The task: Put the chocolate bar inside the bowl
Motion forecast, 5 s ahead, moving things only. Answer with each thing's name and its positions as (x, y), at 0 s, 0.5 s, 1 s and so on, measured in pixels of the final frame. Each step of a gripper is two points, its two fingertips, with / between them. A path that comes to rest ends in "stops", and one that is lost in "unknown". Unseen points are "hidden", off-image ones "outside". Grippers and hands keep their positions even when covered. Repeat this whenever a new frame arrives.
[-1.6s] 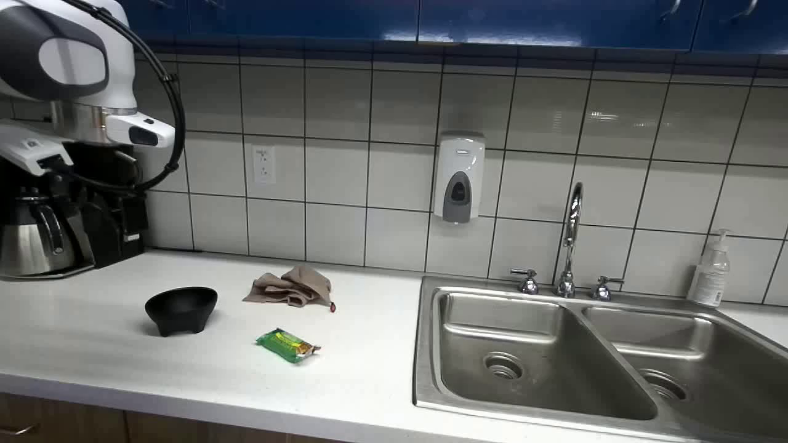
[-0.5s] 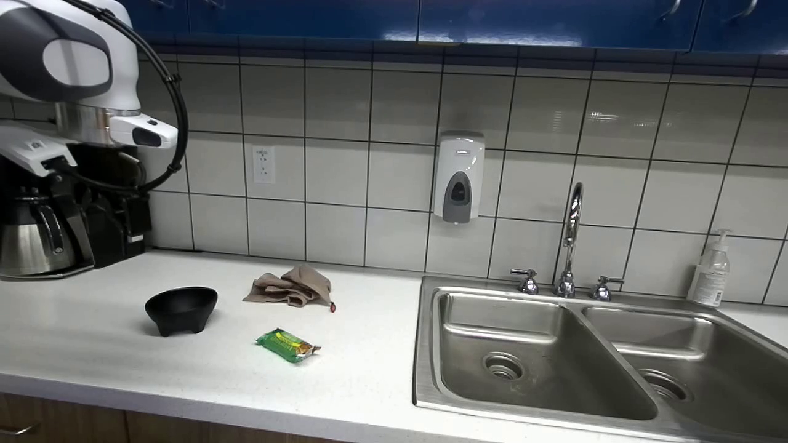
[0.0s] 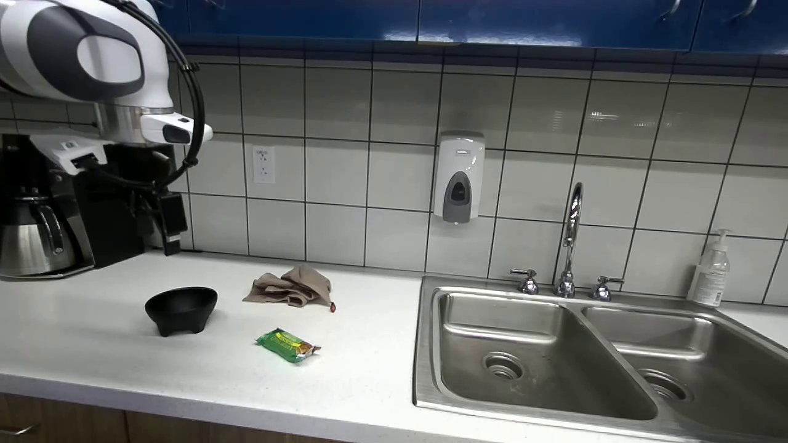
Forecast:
gripper: (173, 251)/(146, 235) (196, 255)/(180, 236) (208, 264)/(203, 244) (223, 282)/(224, 262) (248, 292)/(252, 271) (262, 306)/(270, 282) (267, 319)/(281, 296) (274, 329)/(291, 306) (278, 344)/(296, 320) (276, 354)/(295, 329) (271, 352)/(289, 328)

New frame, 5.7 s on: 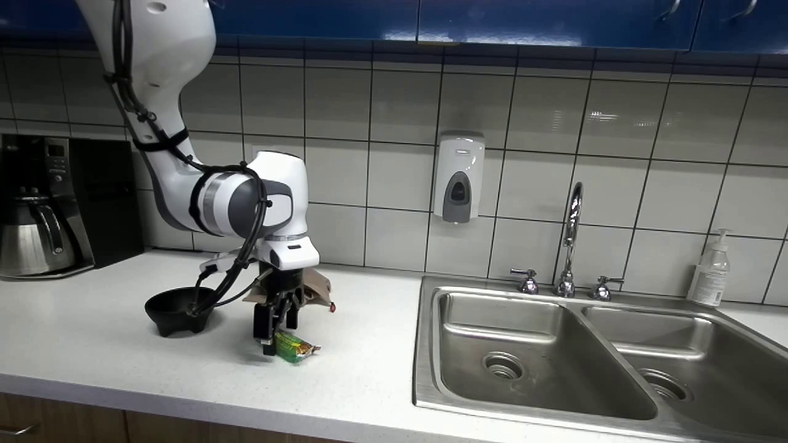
green wrapped chocolate bar: (287, 346) (287, 346) (288, 345) (283, 318) (276, 292) (252, 276) (233, 270) (216, 269) (207, 272) (202, 277) (197, 283)
gripper: (271, 354)/(289, 330) (272, 359)/(290, 334) (277, 356)/(287, 342) (280, 344)/(287, 333) (273, 302)/(278, 291) (251, 284)/(253, 273) (231, 280)/(231, 270) (216, 278)/(214, 269) (209, 279)/(206, 269) (204, 283)/(202, 273) (197, 292)/(195, 283)

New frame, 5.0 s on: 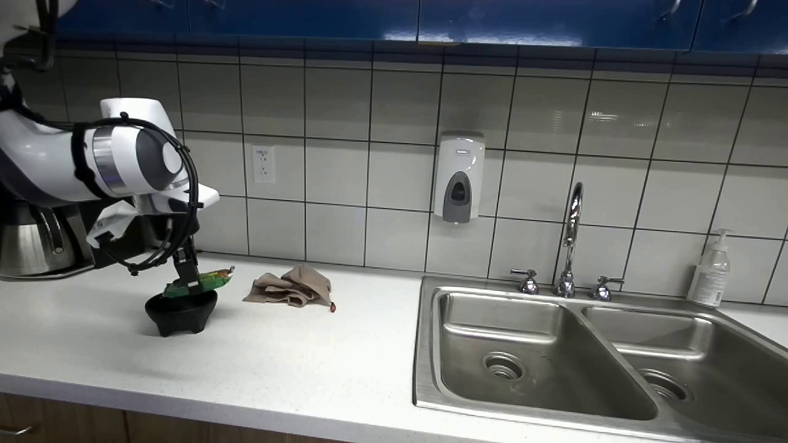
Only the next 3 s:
green wrapped chocolate bar: (197, 283) (198, 284) (201, 300) stops
gripper: (197, 292)/(195, 283) (199, 292)/(197, 283) (198, 293)/(192, 274) (179, 292)/(175, 271) (176, 271)/(165, 251) (180, 260)/(157, 244) (189, 268)/(154, 255)

